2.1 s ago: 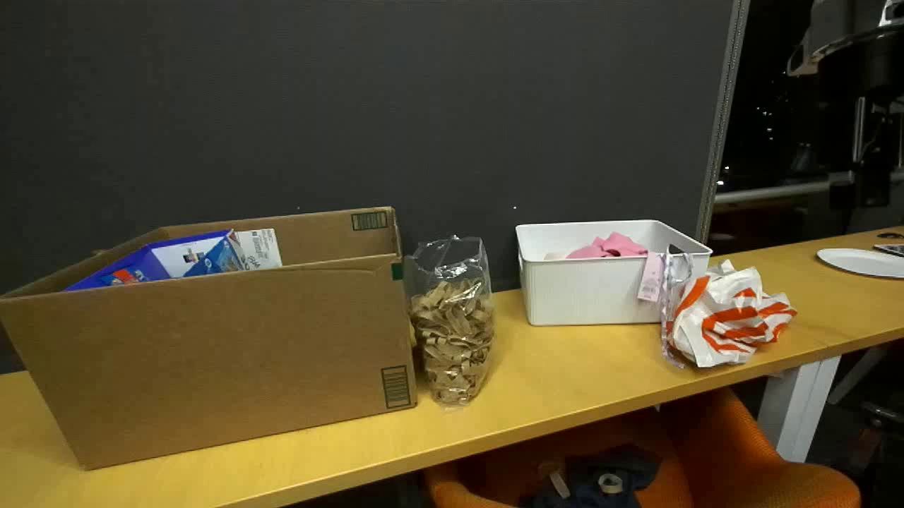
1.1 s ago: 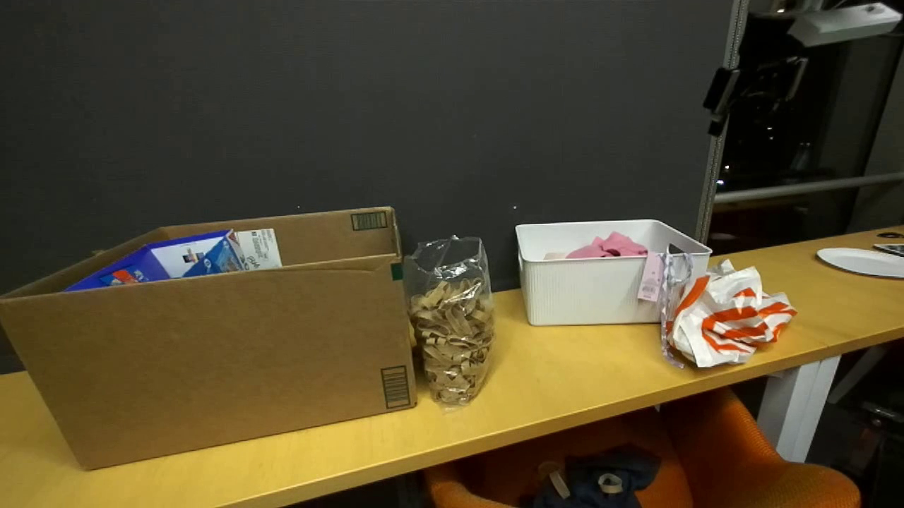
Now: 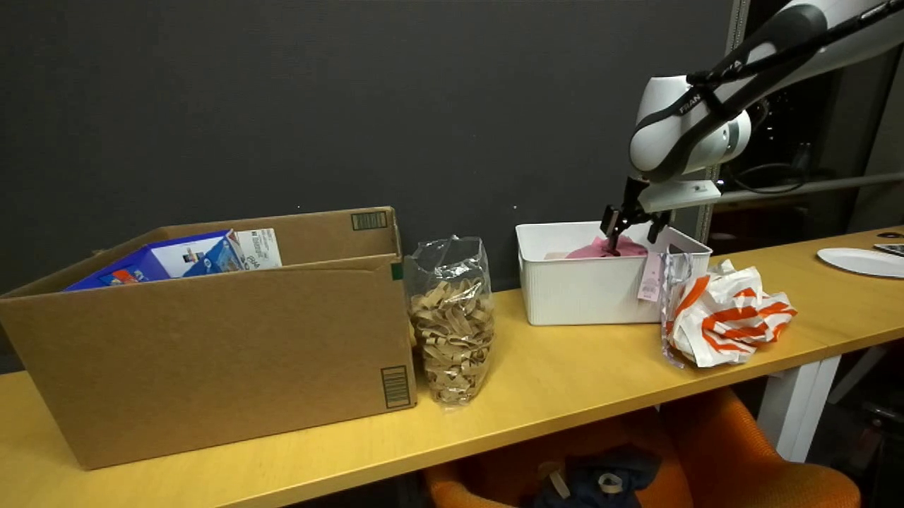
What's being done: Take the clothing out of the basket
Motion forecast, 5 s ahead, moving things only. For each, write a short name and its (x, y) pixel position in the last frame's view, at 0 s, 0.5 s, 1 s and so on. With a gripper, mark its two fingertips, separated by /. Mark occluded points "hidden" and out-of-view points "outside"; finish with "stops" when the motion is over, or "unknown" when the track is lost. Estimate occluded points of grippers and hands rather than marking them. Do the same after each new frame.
pink shirt: (616, 260) (616, 261) (617, 261) (623, 255) (645, 233) (664, 226) (658, 270) (652, 315) (648, 297) (638, 374) (627, 440)
gripper: (649, 241)/(613, 248) (638, 267)/(609, 271) (630, 275)/(621, 276) (646, 243)/(643, 243) (676, 188)/(673, 189) (691, 170)/(687, 171) (690, 250)/(686, 253) (671, 266)/(669, 269) (664, 209)/(661, 213) (651, 285)/(649, 289) (658, 351)/(659, 356)

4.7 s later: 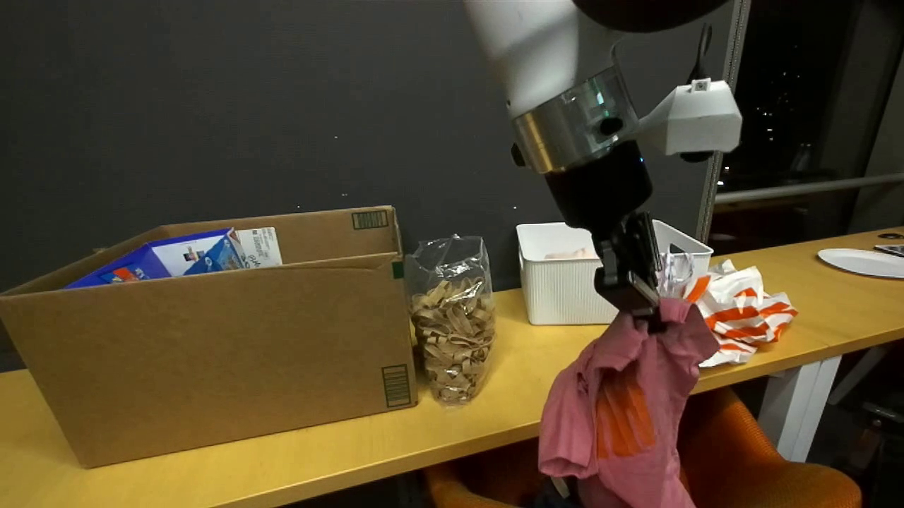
pink shirt: (627, 421) (627, 456) (636, 489) (600, 497) stops
gripper: (655, 321)/(654, 325) (668, 380)/(670, 385) (708, 455)/(724, 476) (657, 377)/(690, 433) (655, 207)/(650, 230) (666, 138)/(643, 152) (631, 157)/(599, 167) (622, 210)/(589, 219) (623, 248)/(590, 257) (617, 271)/(591, 278) (609, 274)/(600, 276)

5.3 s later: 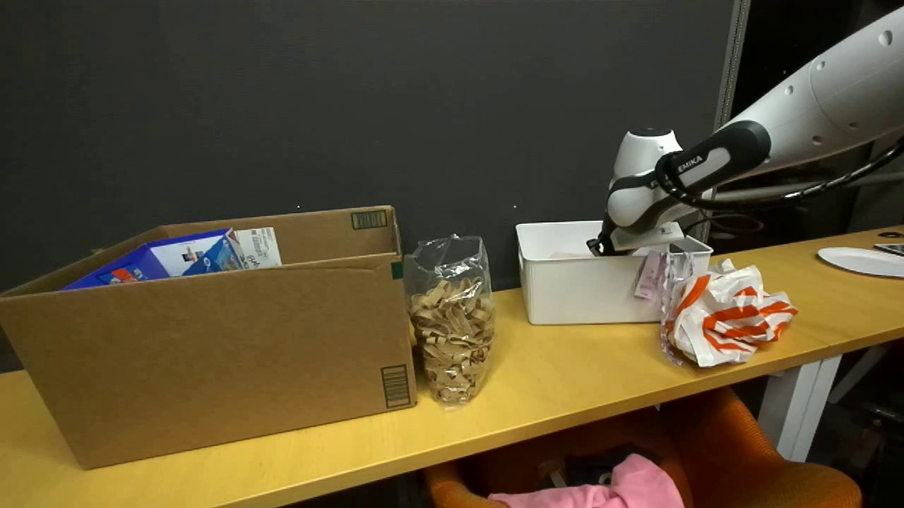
peach garment: (593, 272) (622, 251) (652, 229) (683, 213) (673, 355) (660, 497) (653, 497) stops
gripper: (608, 268)/(605, 269) (636, 224)/(632, 224) (653, 171)/(649, 172) (673, 152)/(669, 153) (724, 211)/(719, 215) (778, 343)/(759, 382) (713, 195)/(665, 241) (703, 119)/(653, 138) (680, 134)/(637, 136) (656, 200)/(617, 199) (645, 244)/(607, 243)

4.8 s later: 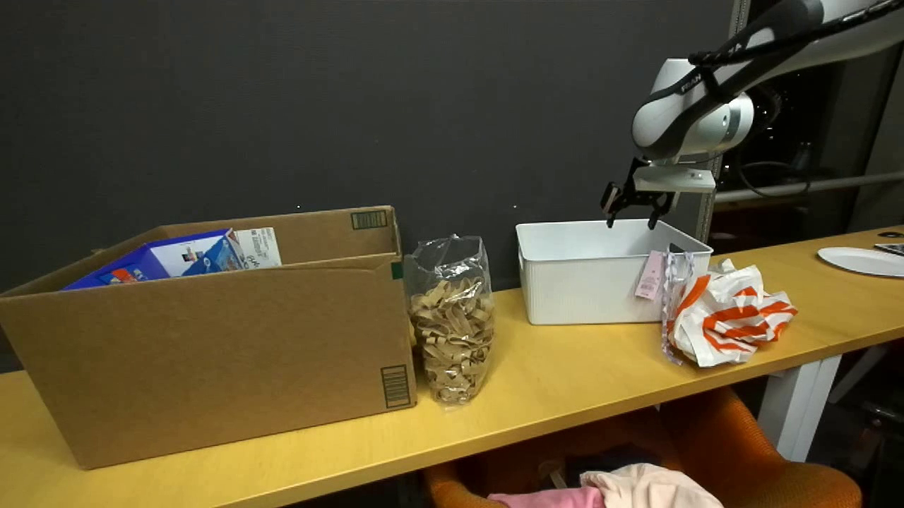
purple checkered garment: (643, 291) (643, 291) (643, 291) (643, 291) (642, 287) (640, 264) (632, 255) (635, 262) (616, 316) (570, 402) (531, 476)
white plastic basket: (610, 272) (610, 272) (610, 272) (610, 272) (610, 272) (610, 272) (610, 272) (610, 275) (579, 277) (520, 277) (469, 277)
white and orange plastic bag: (726, 316) (726, 316) (726, 316) (726, 316) (726, 316) (726, 316) (727, 316) (731, 317) (699, 316) (634, 313) (576, 310)
gripper: (649, 227)/(611, 226) (641, 265)/(604, 264) (643, 280)/(610, 279) (634, 287)/(621, 286) (629, 265)/(628, 265) (643, 214)/(642, 214) (641, 203)/(640, 203) (653, 225)/(652, 226) (678, 286)/(677, 287) (796, 466)/(795, 487) (805, 336)/(785, 432)

